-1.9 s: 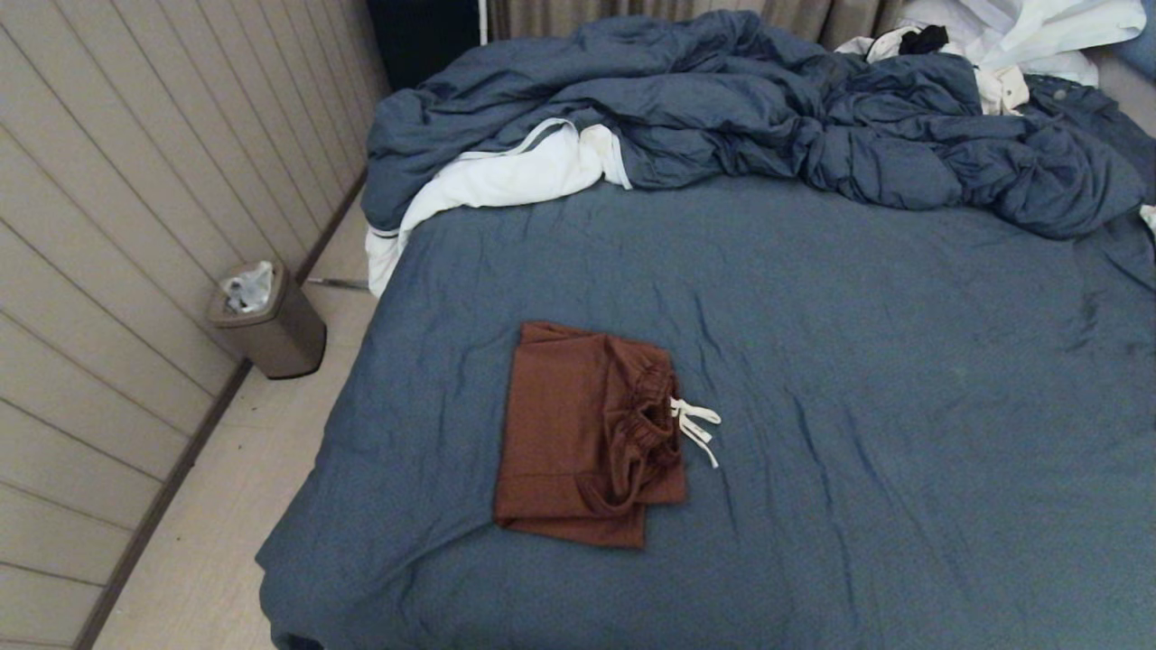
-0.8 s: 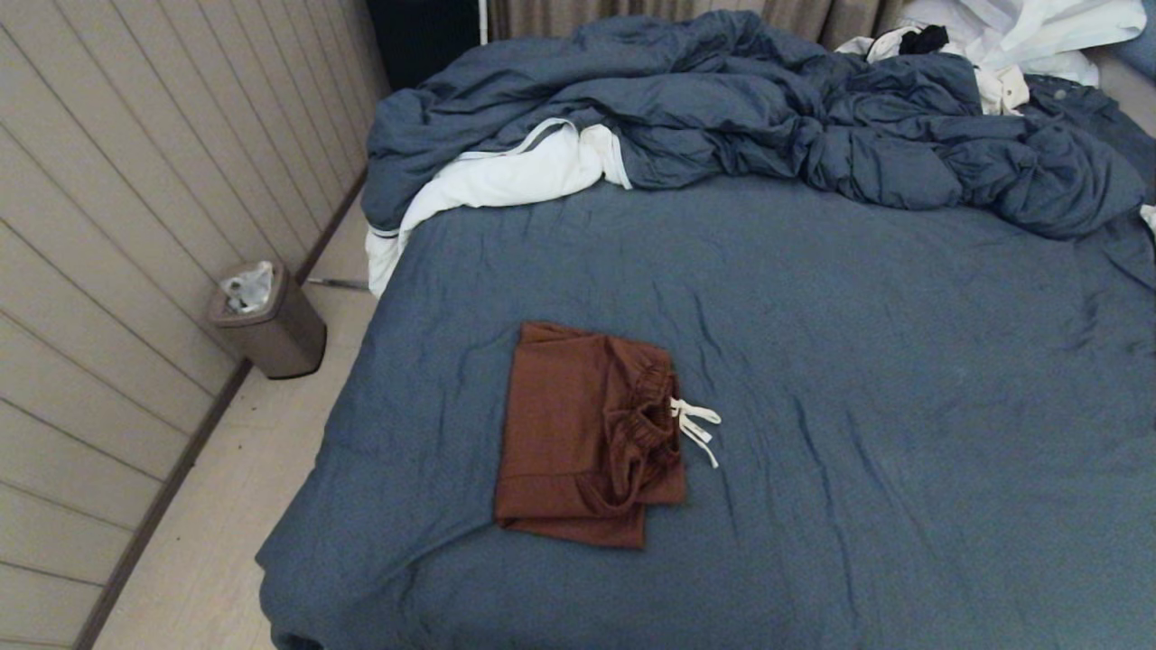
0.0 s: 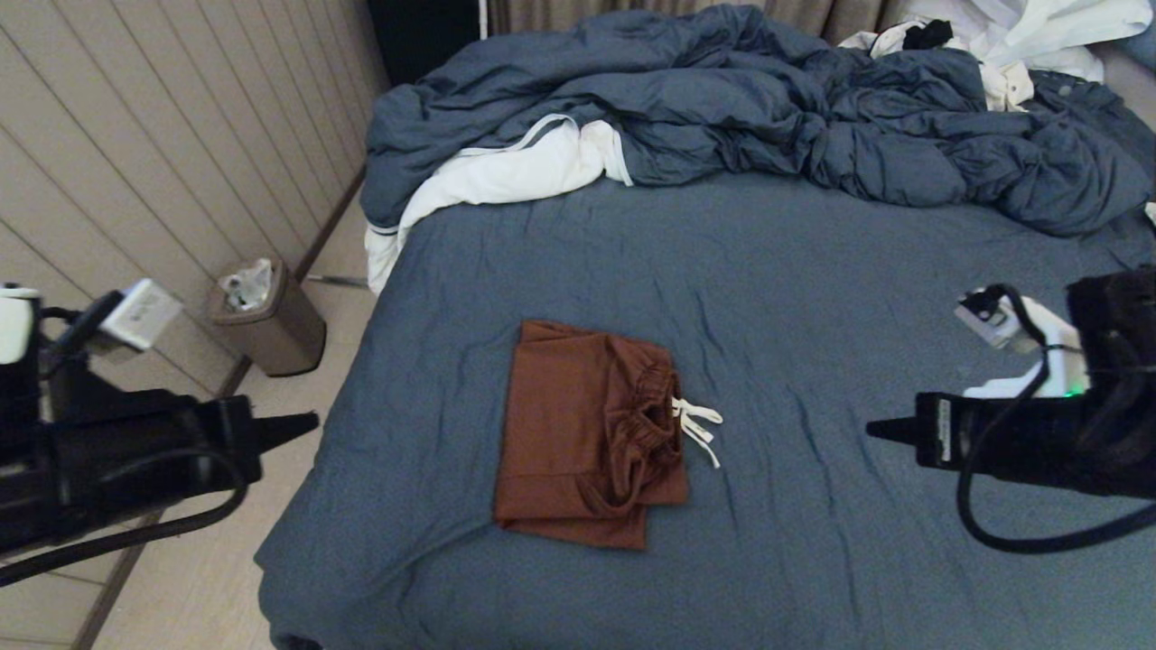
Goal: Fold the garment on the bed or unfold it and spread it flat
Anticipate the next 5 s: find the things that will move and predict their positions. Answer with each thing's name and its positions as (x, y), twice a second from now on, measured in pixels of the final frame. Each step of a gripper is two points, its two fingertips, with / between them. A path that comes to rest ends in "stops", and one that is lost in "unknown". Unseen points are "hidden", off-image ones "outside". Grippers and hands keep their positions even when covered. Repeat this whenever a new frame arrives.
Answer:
brown drawstring shorts: (589, 435) (589, 435) (589, 435) (589, 435) (589, 435) (589, 435) (589, 435) (589, 435) (589, 435) (586, 432) (555, 426)
robot's left gripper: (313, 425)/(315, 425) (483, 416)/(485, 416) (602, 405)/(604, 405) (649, 430)/(670, 431) (639, 431)/(698, 436) (614, 412)/(686, 415) (601, 399)/(678, 404) (601, 410)/(676, 416) (621, 416)/(654, 419) (571, 356)/(574, 356) (443, 325)/(446, 324)
robot's right gripper: (872, 437)/(874, 438) (766, 469)/(769, 469) (758, 451)/(760, 451) (779, 436)/(781, 436) (791, 443)/(794, 443) (788, 442)/(790, 442) (788, 445)/(790, 445) (785, 447)/(788, 448) stops

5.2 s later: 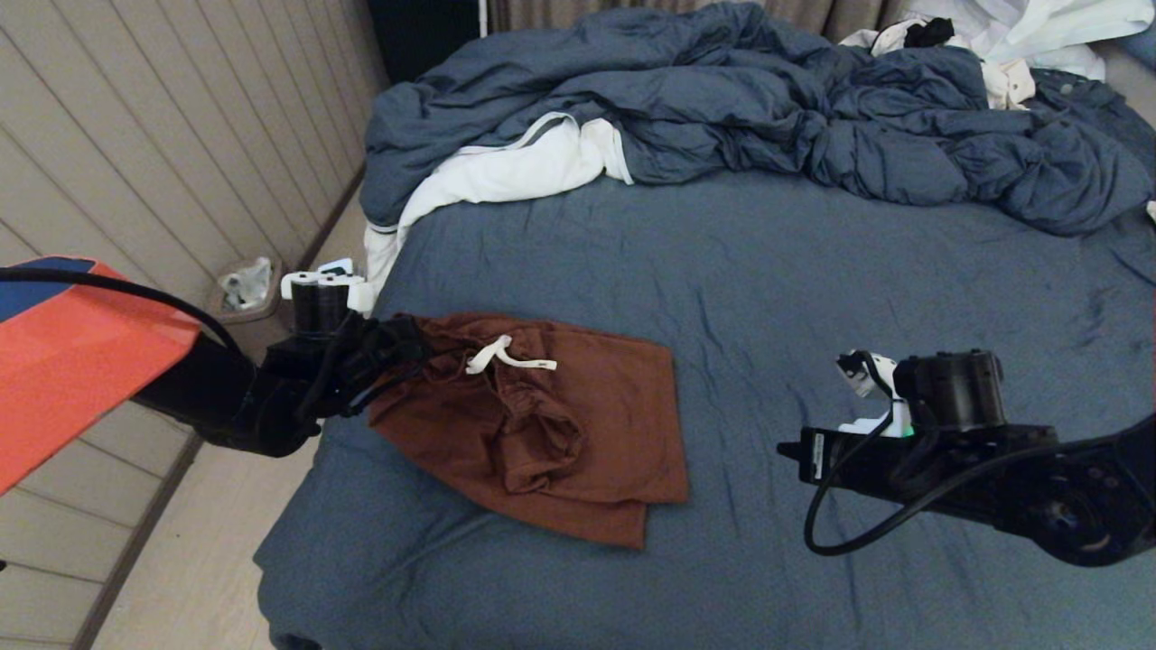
robot's left gripper: (405, 330)/(408, 330) (379, 363)/(382, 362) (355, 376)/(388, 366) (308, 346)/(363, 328) (356, 341)/(397, 330) (495, 363)/(497, 363) (542, 401)/(548, 402) (518, 419)/(566, 426) (492, 424)/(557, 435) (456, 408)/(524, 412) (444, 426)/(513, 429)

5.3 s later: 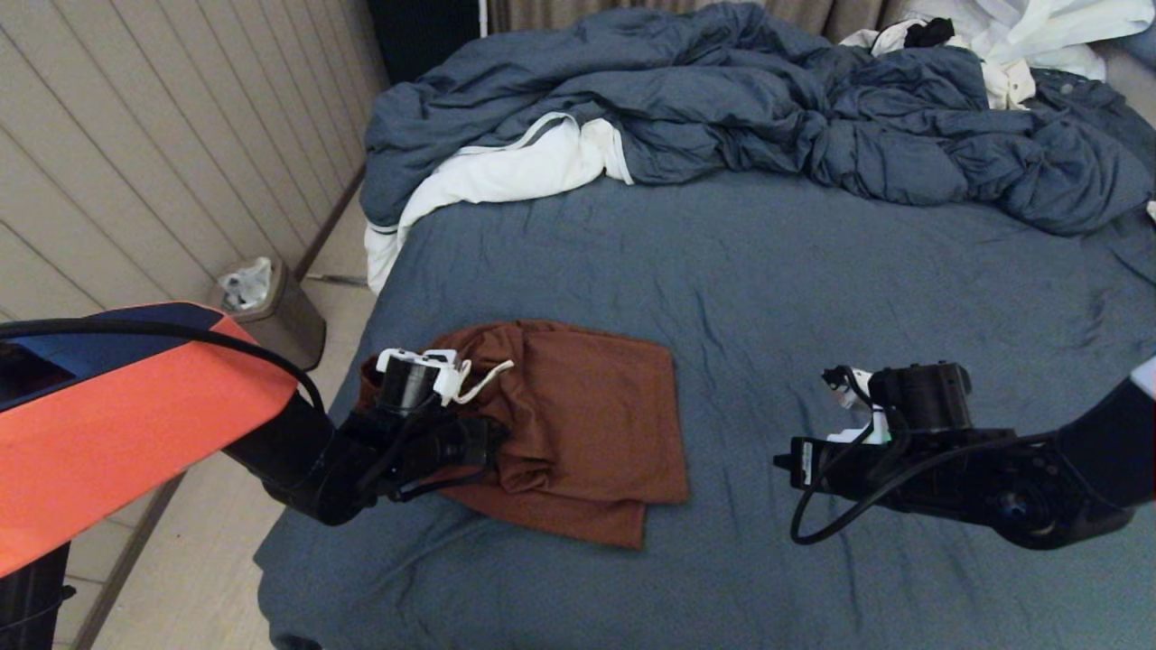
brown drawstring shorts: (529, 426) (529, 425) (528, 421) (522, 411) (520, 408) (520, 409) (520, 409) (518, 407) (513, 400) (509, 389) (508, 381)
robot's left gripper: (450, 430)/(509, 433) (490, 399)/(492, 399) (484, 339)/(486, 339) (472, 281)/(473, 280) (453, 273)/(454, 273) (450, 279)/(451, 279) (451, 281)/(452, 280) (452, 284)/(453, 283) (447, 270)/(448, 269) (421, 232)/(422, 232) (396, 225)/(397, 225)
robot's right gripper: (779, 469)/(781, 469) (780, 469)/(782, 470) (779, 466)/(781, 466) (741, 459)/(743, 459) (692, 467)/(694, 467) (666, 500)/(703, 488) (640, 483)/(694, 468) (648, 472)/(671, 467) (654, 423)/(656, 423) (651, 329)/(653, 328) (636, 290)/(638, 290)

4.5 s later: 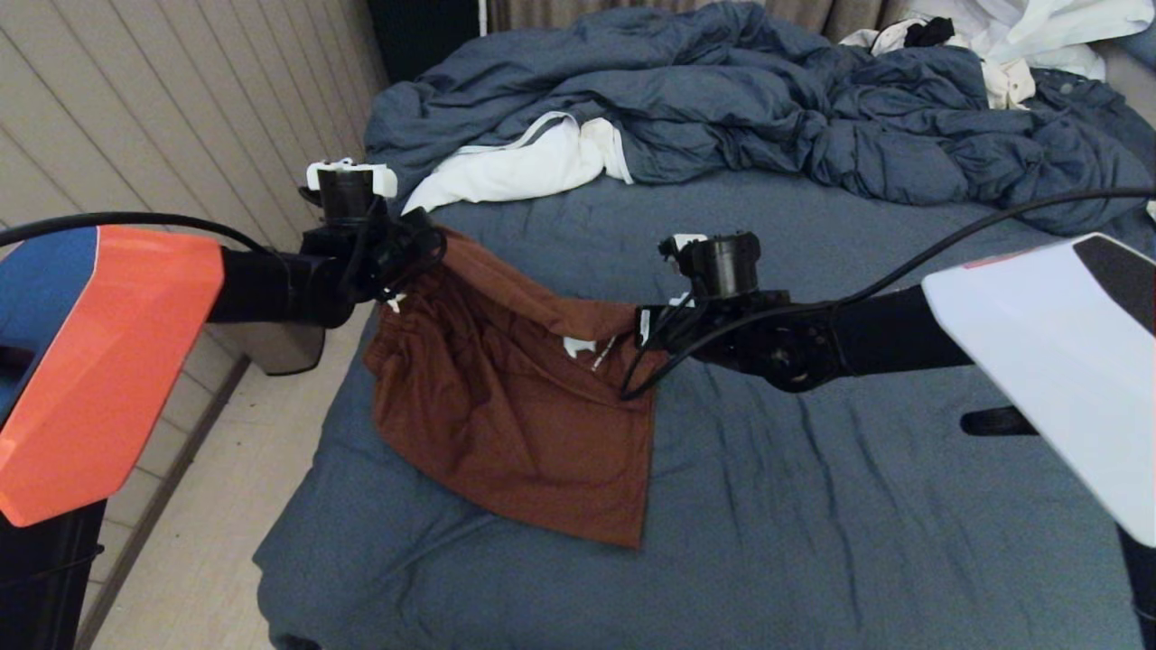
robot's left gripper: (419, 232)/(420, 231) (395, 225)/(396, 225) (389, 235)/(390, 234) (373, 246)/(401, 231) (355, 255)/(404, 230) (356, 321)/(404, 299) (374, 381)/(375, 381) (385, 388)/(386, 388) (382, 365)/(383, 365) (383, 386)/(384, 386) (384, 385)/(385, 385)
robot's right gripper: (650, 323)/(652, 323) (634, 292)/(636, 292) (632, 302)/(639, 302) (618, 299)/(663, 298) (621, 284)/(681, 284) (643, 319)/(695, 318) (688, 407)/(690, 406) (678, 468)/(687, 467) (652, 516)/(700, 512) (630, 540)/(694, 534) (597, 530)/(667, 525)

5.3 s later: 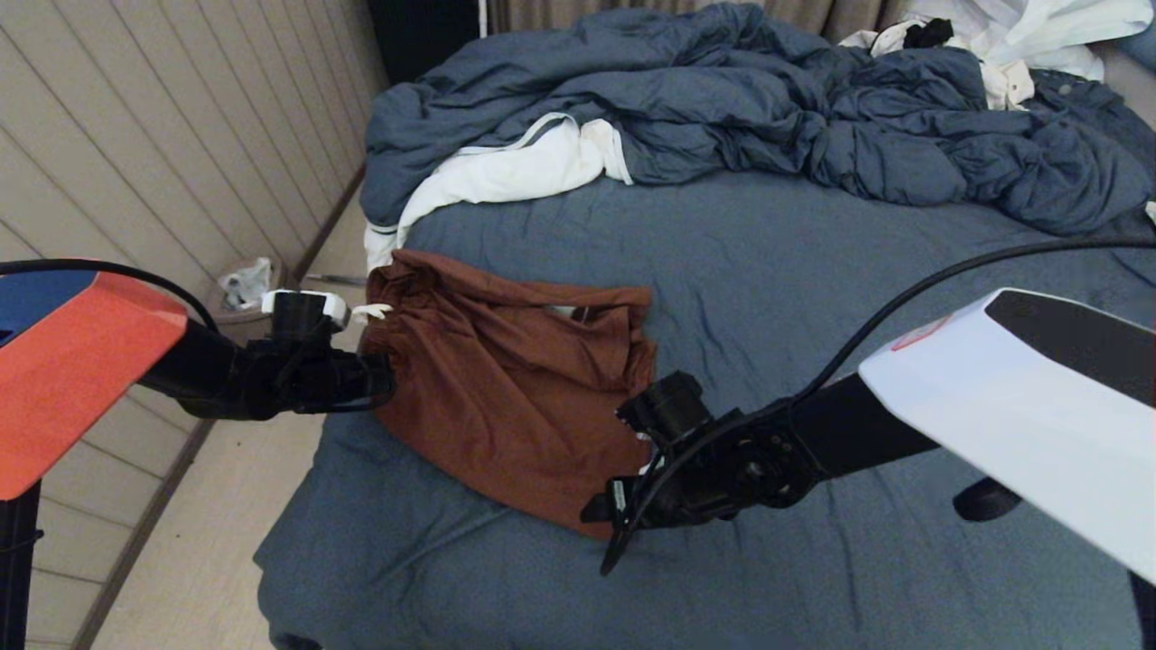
brown drawstring shorts: (509, 386) (509, 386) (509, 386) (509, 386) (509, 386) (509, 386) (510, 387) (515, 397) (527, 424) (541, 451) (545, 469)
robot's left gripper: (386, 380)/(387, 379) (387, 382)/(388, 381) (377, 381)/(389, 378) (359, 381)/(403, 369) (360, 401)/(414, 386) (362, 390)/(419, 373) (386, 387)/(403, 382) (405, 416)/(410, 414) (406, 481)/(412, 480) (386, 519)/(392, 519) (391, 557)/(399, 557)
robot's right gripper: (587, 526)/(660, 517) (579, 524)/(652, 513) (577, 522)/(649, 512) (579, 520)/(651, 511) (576, 520)/(648, 511) (586, 523)/(643, 515) (614, 518)/(617, 518) (630, 524)/(633, 524) (692, 555)/(695, 554) (744, 581)/(747, 580) (750, 598)/(756, 597)

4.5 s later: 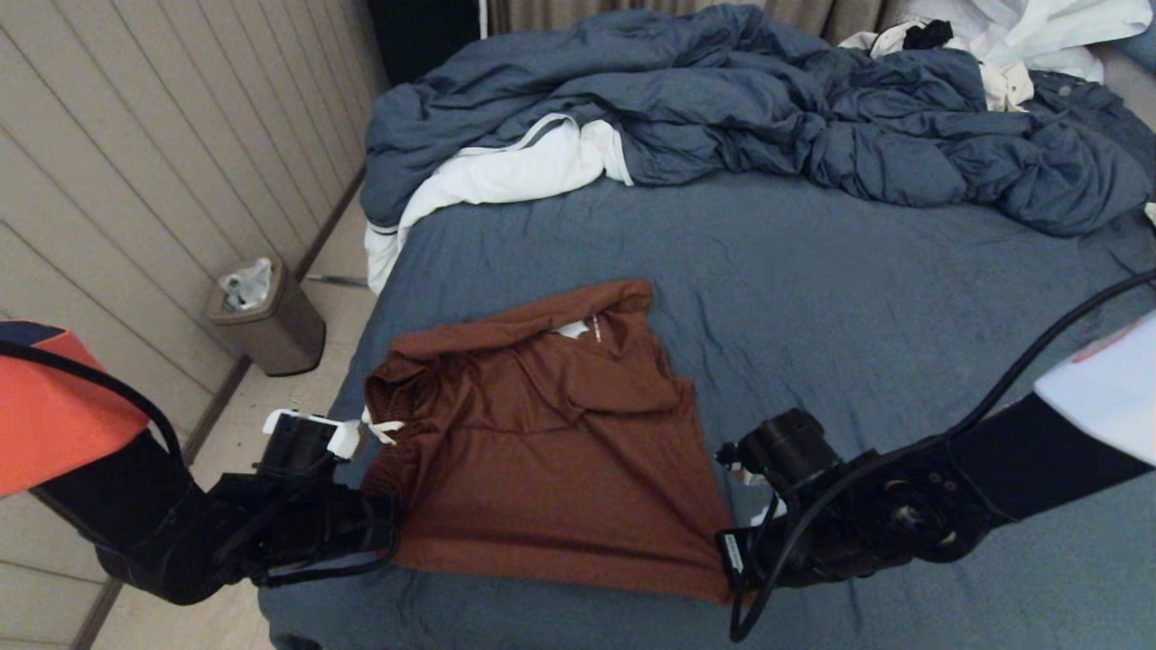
robot's left gripper: (386, 524)/(392, 523) (389, 560)/(400, 559) (360, 542)/(414, 537) (323, 448)/(394, 436) (402, 359)/(405, 359) (477, 370)/(478, 370) (475, 379)/(476, 379) (449, 368)/(451, 367) (396, 294)/(398, 293) (388, 283)/(389, 283) (412, 309)/(413, 309)
robot's right gripper: (745, 582)/(748, 581) (749, 600)/(758, 598) (726, 599)/(780, 588) (703, 503)/(766, 495) (678, 417)/(681, 417) (652, 424)/(654, 424) (645, 439)/(647, 439) (631, 453)/(633, 452) stops

